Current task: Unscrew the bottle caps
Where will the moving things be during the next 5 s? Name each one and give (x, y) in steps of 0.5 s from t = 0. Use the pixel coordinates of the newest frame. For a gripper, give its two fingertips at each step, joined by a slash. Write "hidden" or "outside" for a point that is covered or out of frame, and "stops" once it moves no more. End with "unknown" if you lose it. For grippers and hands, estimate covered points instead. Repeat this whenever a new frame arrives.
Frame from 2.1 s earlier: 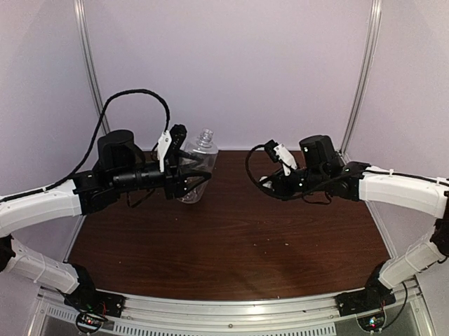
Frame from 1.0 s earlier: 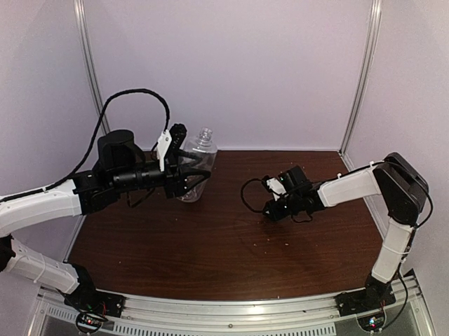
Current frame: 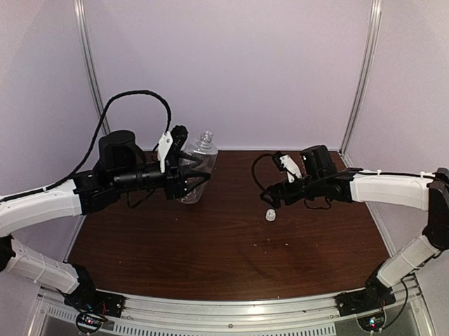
clear plastic bottle: (198, 169) (201, 173) (203, 176) (205, 176) (207, 175) (220, 179) (234, 185) (246, 190) stops
robot's left gripper: (202, 162)/(209, 175) (207, 168)/(213, 181) (209, 171)/(214, 185) (210, 172)/(214, 186) (210, 169)/(216, 187) (197, 153)/(212, 175) (185, 149)/(205, 168) (185, 153)/(205, 172) (184, 153)/(205, 172) (184, 155)/(205, 172) (179, 149)/(201, 159)
robot's right gripper: (261, 197)/(280, 188) (254, 143)/(263, 132) (211, 151)/(221, 142) (208, 152)/(212, 148) (209, 150)/(214, 146) (235, 155)/(241, 151) (243, 166)/(250, 163) (244, 175)/(251, 172) (243, 175)/(252, 171) (241, 176)/(258, 167) (252, 166)/(272, 157)

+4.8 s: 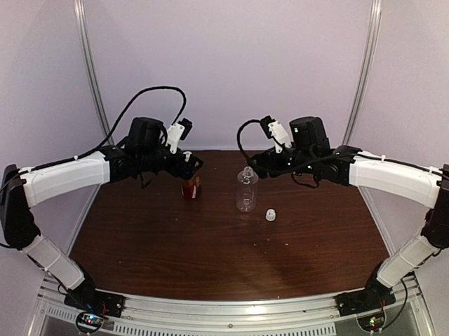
bottle with orange and red label: (190, 178) (190, 178) (190, 178) (190, 178) (186, 168) (188, 163) (209, 182) (222, 190) (222, 189) (223, 191) (223, 194)
white bottle cap: (188, 155) hidden hidden hidden (177, 137) (173, 135) (187, 149) (201, 154) (202, 153) (204, 155) (205, 157)
robot's left gripper: (180, 152)/(202, 164) (182, 153)/(199, 161) (184, 159)/(196, 165) (184, 158)/(192, 161) (181, 151)/(188, 154) (172, 139)/(176, 143) (191, 153)/(191, 160) (205, 159)/(205, 165) (206, 157)/(205, 164) (208, 159)/(207, 166) (210, 153)/(207, 171)
robot's right gripper: (249, 162)/(269, 153) (257, 171)/(277, 161) (256, 172)/(276, 163) (254, 176)/(273, 167) (253, 178)/(272, 169) (243, 182)/(258, 170) (234, 184)/(239, 164) (223, 204)/(226, 181) (219, 205)/(222, 187) (218, 202)/(220, 189) (219, 207)/(218, 194)

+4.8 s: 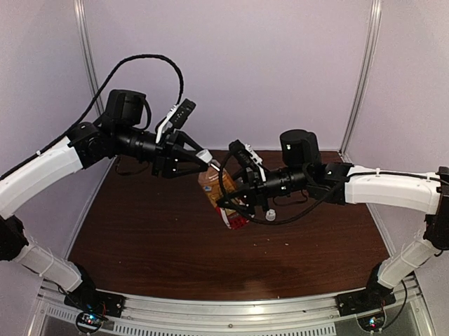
white bottle cap: (204, 157) (208, 158) (210, 157) (211, 157) stops
robot's left gripper: (209, 158)/(207, 168) (212, 145)/(207, 163) (218, 144)/(214, 155) (220, 147)/(217, 153) (222, 148)/(219, 152) (220, 142)/(225, 143) (216, 132)/(226, 140) (218, 131)/(216, 149) (224, 145)/(217, 158) (225, 150)/(219, 159) (224, 149)/(219, 156)
robot's right gripper: (218, 204)/(219, 191) (219, 209)/(217, 197) (221, 206)/(218, 194) (221, 206)/(219, 194) (221, 204)/(221, 192) (224, 193)/(230, 182) (225, 196)/(229, 184) (226, 206)/(224, 193) (225, 209)/(220, 197) stops

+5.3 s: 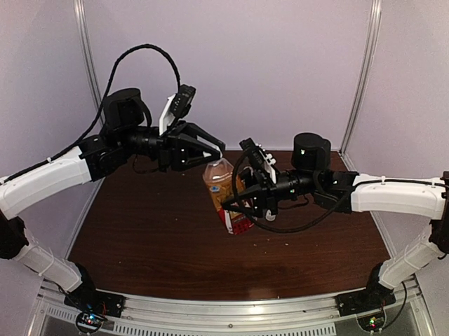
bottle with orange and red label: (228, 195) (228, 181) (227, 187) (229, 194) (229, 196) (229, 196) (229, 195) (229, 192) (229, 190) (229, 191) (228, 199)
robot's left gripper: (224, 148)/(220, 155) (218, 140)/(223, 142) (208, 125)/(215, 135) (217, 138)/(212, 155) (222, 144)/(217, 153) (223, 144)/(218, 154) (224, 148)/(221, 156) (218, 138)/(224, 140) (210, 130)/(223, 136) (206, 122)/(205, 136) (222, 135)/(210, 152)
robot's right gripper: (223, 205)/(220, 193) (222, 190)/(227, 178) (223, 198)/(226, 185) (225, 207)/(221, 193) (227, 207)/(221, 194) (227, 207)/(221, 194) (226, 206)/(221, 193) (225, 188)/(230, 176) (226, 189)/(231, 177) (226, 202)/(225, 189) (225, 211)/(219, 198)

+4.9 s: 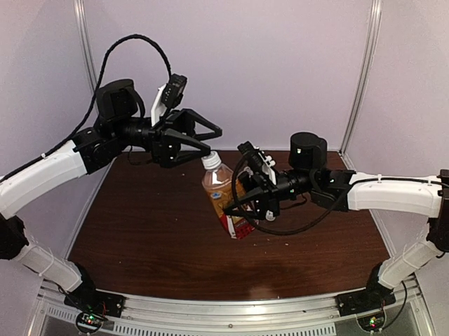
bottle with orange and red label: (228, 200) (227, 198) (230, 191) (234, 175) (234, 178) (233, 186) (231, 191) (231, 191) (231, 186) (233, 177) (234, 183)
white bottle cap: (211, 160) (213, 156) (216, 150) (223, 135) (221, 139) (218, 145) (217, 149) (217, 148) (218, 145) (220, 138) (218, 145)
robot's left gripper: (220, 133)/(209, 151) (222, 145)/(210, 159) (219, 148)/(213, 154) (224, 130)/(227, 132) (219, 130)/(228, 134) (225, 134)/(219, 145) (225, 135)/(212, 147) (224, 139)/(215, 147) (224, 140)/(219, 145) (219, 133)/(224, 134) (220, 127)/(225, 138)
robot's right gripper: (225, 210)/(219, 198) (226, 209)/(218, 197) (226, 206)/(219, 194) (227, 180)/(232, 170) (227, 184)/(232, 174) (227, 198)/(224, 186) (228, 201)/(222, 190) (227, 201)/(221, 190) (225, 198)/(221, 187) (226, 183)/(230, 173) (226, 193)/(227, 182)

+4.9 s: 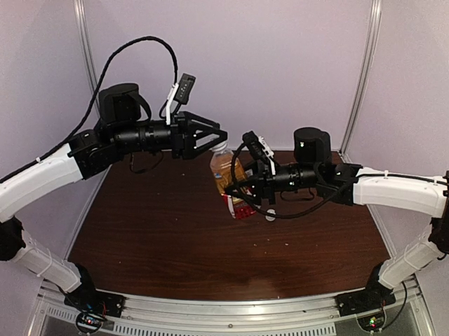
bottle with orange and red label: (234, 182) (233, 190) (233, 193) (234, 195) (234, 190) (233, 182) (233, 186) (233, 193) (234, 195) (234, 194) (233, 182)
white bottle cap: (218, 144) (218, 149) (218, 152) (219, 153) (219, 149) (217, 144) (216, 147) (217, 151) (217, 153) (217, 152) (217, 142)
robot's left gripper: (219, 127)/(226, 136) (226, 134)/(215, 151) (230, 143)/(222, 154) (227, 144)/(221, 151) (227, 140)/(223, 146) (219, 135)/(224, 137) (208, 122)/(214, 131) (221, 133)/(212, 148) (226, 143)/(217, 152) (224, 147)/(219, 153) (220, 135)/(223, 138)
robot's right gripper: (226, 191)/(228, 180) (228, 201)/(223, 190) (230, 202)/(223, 191) (230, 205)/(223, 193) (228, 200)/(224, 189) (226, 189)/(230, 179) (226, 194)/(228, 184) (230, 204)/(224, 193) (230, 206)/(223, 195) (229, 205)/(223, 194) (226, 187)/(228, 176)

